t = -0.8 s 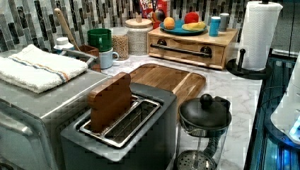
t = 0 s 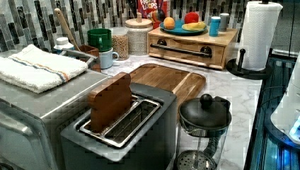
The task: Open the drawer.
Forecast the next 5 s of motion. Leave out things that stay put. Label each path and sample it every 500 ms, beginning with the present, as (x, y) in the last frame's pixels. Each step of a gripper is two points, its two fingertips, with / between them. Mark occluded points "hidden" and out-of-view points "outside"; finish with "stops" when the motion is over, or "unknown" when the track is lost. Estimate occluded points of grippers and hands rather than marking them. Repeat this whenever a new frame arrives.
black robot gripper: (134, 13)/(155, 8) (140, 26)/(161, 19) (158, 38)/(172, 28) (160, 37)/(171, 27) (163, 36)/(170, 27) (169, 38)/(177, 29) (170, 42)/(178, 33) (172, 50)/(180, 41) (174, 56)/(181, 46) (174, 59)/(182, 48) (174, 61)/(183, 50)

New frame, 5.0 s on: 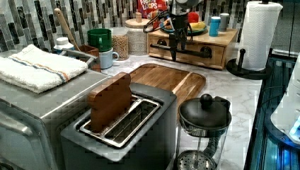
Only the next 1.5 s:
wooden drawer with black handle: (189, 47) (185, 51) (181, 55) (177, 58)
black robot gripper: (174, 61)/(183, 50) (167, 66)/(177, 55) (160, 72)/(170, 59) (153, 77)/(164, 64)

